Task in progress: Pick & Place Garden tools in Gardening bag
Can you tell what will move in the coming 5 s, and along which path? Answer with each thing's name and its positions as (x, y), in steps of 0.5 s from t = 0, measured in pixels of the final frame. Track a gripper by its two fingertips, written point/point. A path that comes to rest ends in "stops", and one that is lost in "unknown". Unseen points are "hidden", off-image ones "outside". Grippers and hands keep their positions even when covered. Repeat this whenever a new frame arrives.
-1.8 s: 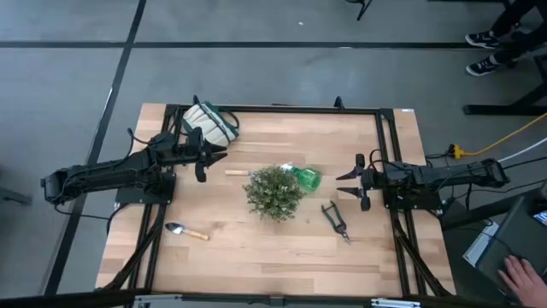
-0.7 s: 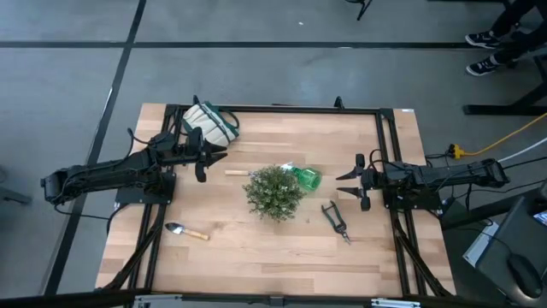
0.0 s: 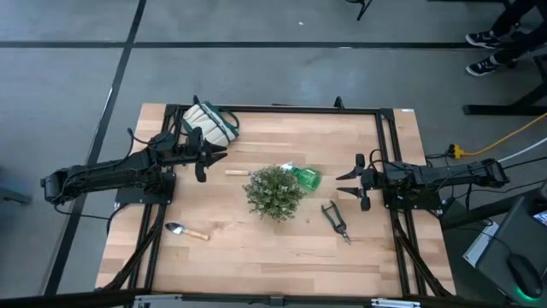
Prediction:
green and cream gardening bag: (210, 127) (210, 127) (210, 127) (210, 127) (210, 127) (210, 127) (210, 127) (210, 127) (210, 127) (209, 132) (230, 120)
robot's left gripper: (227, 149)/(228, 154) (227, 149)/(228, 154) (227, 149)/(228, 154) (226, 143)/(227, 148) (225, 138)/(227, 141) (228, 128)/(231, 133) (210, 113)/(216, 122) (202, 112)/(210, 120) (203, 113)/(211, 121) (206, 122)/(209, 125) (211, 123)/(211, 124)

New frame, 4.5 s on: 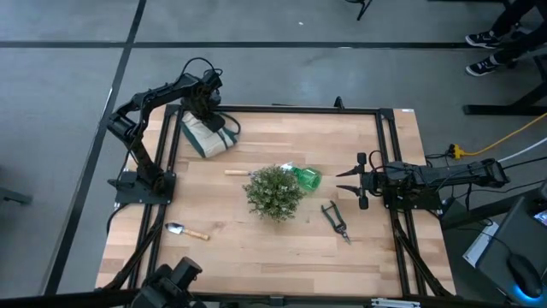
green and cream gardening bag: (209, 132) (230, 120) (251, 109) (282, 117) (284, 139) (281, 155) (278, 161) stops
green spray bottle: (303, 176) (303, 176) (303, 176) (303, 176) (306, 181) (311, 189) stops
robot's left gripper: (206, 122)/(209, 125) (211, 123)/(211, 124) (247, 101)/(247, 101) (269, 115)/(269, 115) (268, 138)/(268, 138) (271, 159)/(271, 159) (268, 167)/(269, 168) (255, 163)/(255, 168) (255, 132)/(257, 140) (264, 141)/(263, 150) (260, 149)/(259, 158)

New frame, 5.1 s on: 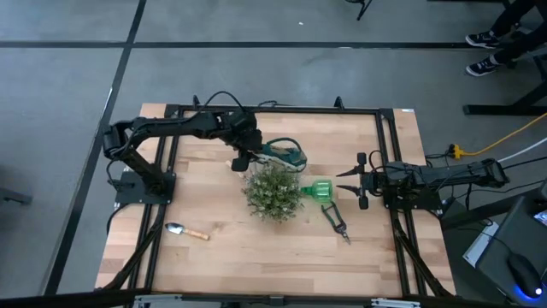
green and cream gardening bag: (278, 159) (272, 142) (267, 124) (274, 134) (277, 139) stops
robot's left gripper: (260, 152)/(258, 159) (261, 148)/(261, 148) (255, 127)/(255, 127) (264, 142)/(264, 143) (265, 142)/(265, 147) (264, 138)/(265, 147) (263, 128)/(266, 135) (267, 121)/(272, 124) (270, 128)/(274, 132) (272, 126)/(274, 129) (274, 127)/(275, 128)

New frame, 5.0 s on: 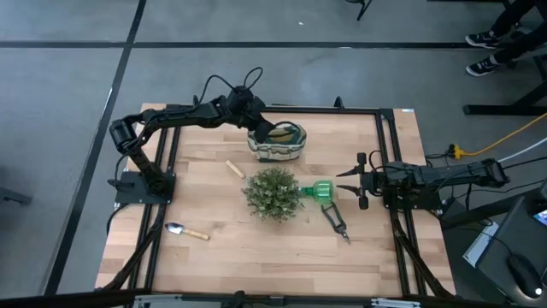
green and cream gardening bag: (277, 142) (279, 136) (275, 144) (276, 146) (276, 147) (276, 147) (276, 147) (276, 148) (273, 148) (268, 148) (264, 148)
robot's left gripper: (274, 127)/(275, 128) (280, 120)/(280, 121) (276, 133)/(276, 134) (278, 136)/(278, 138) (264, 144)/(263, 151) (258, 140)/(259, 146) (267, 129)/(269, 134) (275, 128)/(276, 136) (279, 132)/(280, 139) (281, 135)/(281, 135) (272, 131)/(272, 132)

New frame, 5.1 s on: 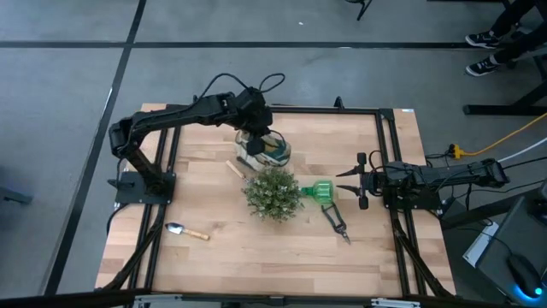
green and cream gardening bag: (263, 148) (264, 151) (265, 151) (266, 151) (266, 151) (267, 151) (269, 151) (271, 151) (274, 150) (277, 149) (279, 150)
robot's left gripper: (269, 133)/(269, 133) (267, 138)/(267, 138) (271, 135)/(271, 135) (272, 134)/(272, 135) (272, 135)/(272, 135) (272, 135)/(272, 135) (274, 133)/(274, 134) (277, 130)/(277, 130) (279, 129)/(279, 129) (280, 132)/(280, 132) (279, 138)/(279, 143)
robot's right gripper: (336, 186)/(336, 176) (336, 186)/(336, 176) (336, 179)/(337, 170) (339, 163)/(342, 154) (339, 163)/(342, 154) (340, 162)/(343, 153) (332, 154)/(335, 148) (307, 151)/(310, 146) (299, 133)/(303, 128) (291, 138)/(294, 132) (290, 146)/(292, 139)

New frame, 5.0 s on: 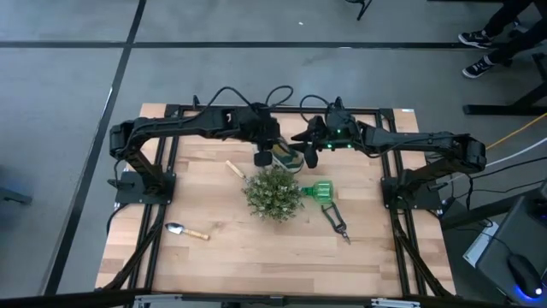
robot's left gripper: (279, 138)/(279, 143) (271, 131)/(272, 142) (258, 127)/(260, 137) (256, 129)/(257, 139) (265, 129)/(267, 138) (266, 147)/(266, 156) (265, 159)/(265, 167) (264, 151)/(264, 159) (264, 142)/(265, 150) (269, 136)/(270, 143) (260, 121)/(262, 129)
robot's right gripper: (290, 146)/(292, 139) (289, 147)/(291, 140) (292, 146)/(295, 141) (281, 145)/(283, 140) (276, 154)/(277, 147) (276, 157)/(277, 151) (278, 158)/(279, 153) (283, 156)/(285, 151) (285, 144)/(289, 138) (285, 142)/(289, 136) (290, 136)/(294, 130)

